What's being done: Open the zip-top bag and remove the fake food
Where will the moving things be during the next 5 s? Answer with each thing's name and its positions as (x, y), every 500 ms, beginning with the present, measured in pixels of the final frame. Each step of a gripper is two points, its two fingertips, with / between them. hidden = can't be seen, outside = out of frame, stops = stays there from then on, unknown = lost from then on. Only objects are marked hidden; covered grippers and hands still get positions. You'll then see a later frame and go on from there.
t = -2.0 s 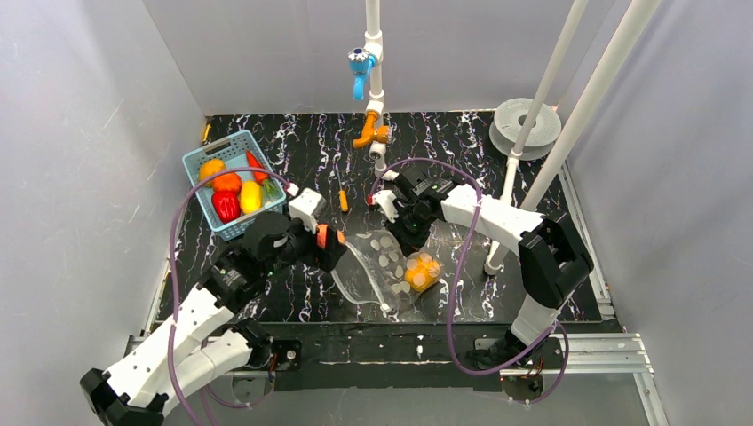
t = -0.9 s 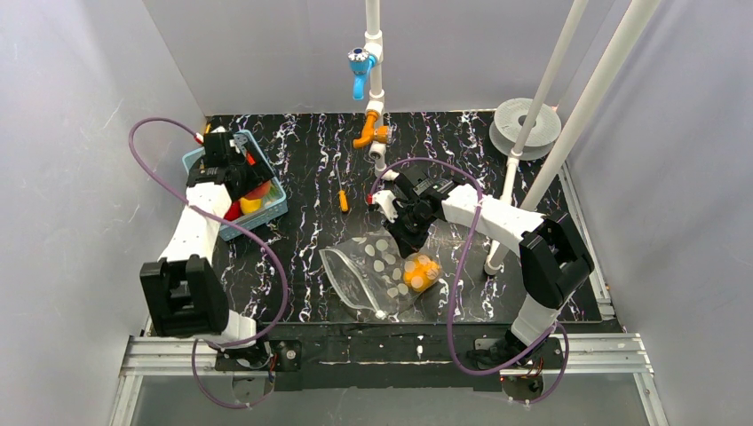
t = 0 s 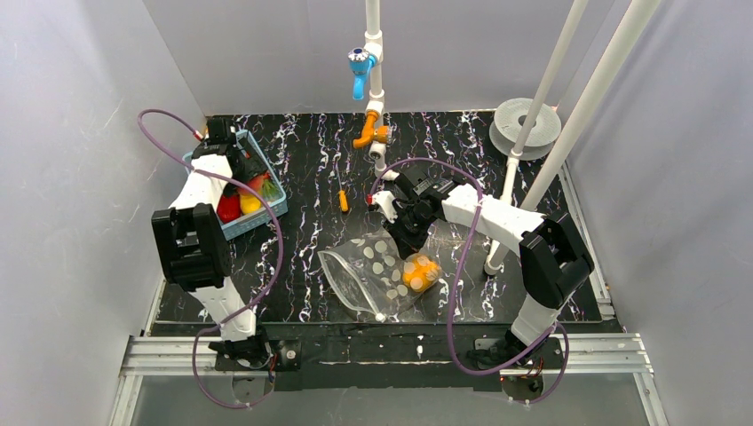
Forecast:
clear polka-dot zip-top bag: (380, 273) (380, 273) (380, 273) (379, 273) (379, 273) (378, 273) (381, 272) (381, 262) (384, 256) (386, 252) (389, 253)
fake peach: (253, 182) (249, 179) (244, 172) (239, 165) (234, 158) stops
yellow-orange fake fruit: (421, 272) (421, 272) (420, 273) (420, 274) (419, 275) (416, 275) (418, 275) (404, 270) (382, 257) (371, 245) (378, 244)
robot's left gripper: (239, 189)/(261, 174) (237, 185)/(261, 169) (231, 172)/(257, 155) (261, 195)/(287, 184) (301, 252)/(322, 250) (313, 296)/(325, 294) (337, 298)/(350, 295) (350, 287)/(365, 284) (351, 276)/(371, 279) (352, 265)/(374, 267) (360, 256)/(383, 257)
robot's right gripper: (402, 256)/(402, 256) (402, 256)/(402, 256) (401, 257)/(401, 257) (401, 259)/(401, 259) (406, 253)/(411, 239) (432, 286)/(430, 260) (436, 274)/(436, 263) (428, 272)/(428, 272) (416, 248)/(416, 248) (424, 252)/(425, 250) (424, 255)/(425, 253)

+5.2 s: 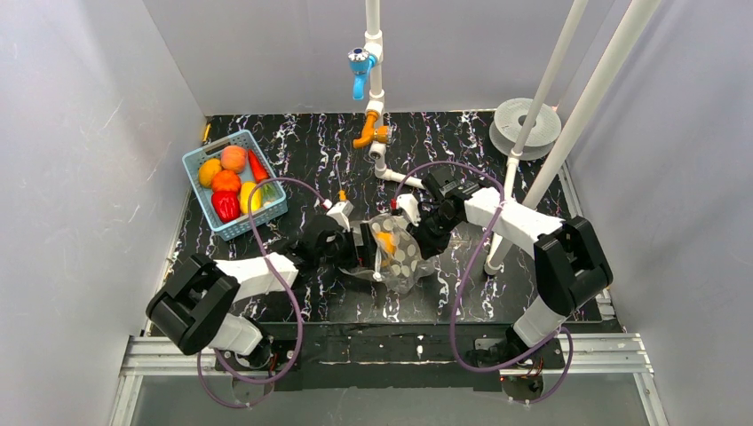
yellow-orange fake fruit: (381, 244) (388, 240) (389, 237) (388, 237) (388, 234) (388, 232) (384, 232) (368, 241) (349, 238) (320, 214) (288, 191)
robot's left gripper: (365, 256)/(388, 257) (375, 253)/(398, 255) (379, 249)/(401, 252) (370, 249)/(393, 254) (371, 249)/(394, 254) (380, 244)/(397, 248) (371, 242)/(388, 248) (352, 252)/(370, 258) (336, 251)/(354, 258) (303, 228)/(324, 229) (277, 210)/(297, 206)

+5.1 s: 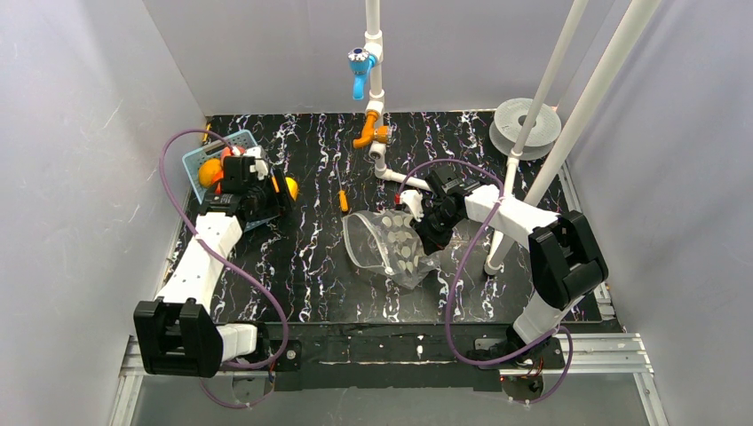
yellow-orange fake fruit: (284, 188) (274, 185) (266, 184) (264, 184) (264, 187) (265, 192) stops
robot's left gripper: (275, 209)/(295, 204) (263, 206)/(283, 200) (257, 203)/(276, 195) (255, 203)/(274, 195) (253, 201)/(272, 192) (246, 201)/(275, 187) (249, 187)/(280, 178) (279, 201)/(303, 200) (289, 202)/(305, 193) (268, 175)/(294, 168) (232, 174)/(274, 175)
robot's right gripper: (427, 251)/(427, 251) (427, 252)/(427, 252) (426, 252)/(426, 252) (426, 253)/(426, 253) (426, 253)/(427, 253) (426, 253)/(426, 253) (426, 254)/(427, 252) (432, 264)/(436, 239) (476, 282)/(483, 238) (501, 239)/(540, 208) (552, 196)/(610, 194)

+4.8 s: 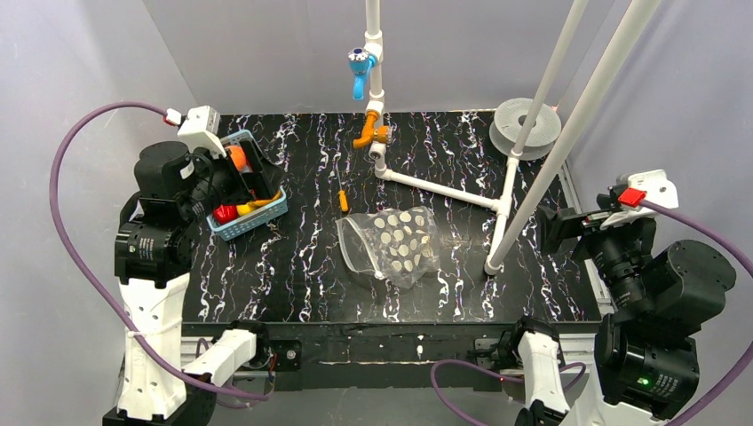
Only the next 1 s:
robot's left gripper: (246, 172)/(283, 171) (215, 180)/(261, 183) (210, 188)/(256, 192)
robot's right gripper: (541, 203)/(597, 194) (559, 193)/(617, 194) (558, 194)/(614, 197)

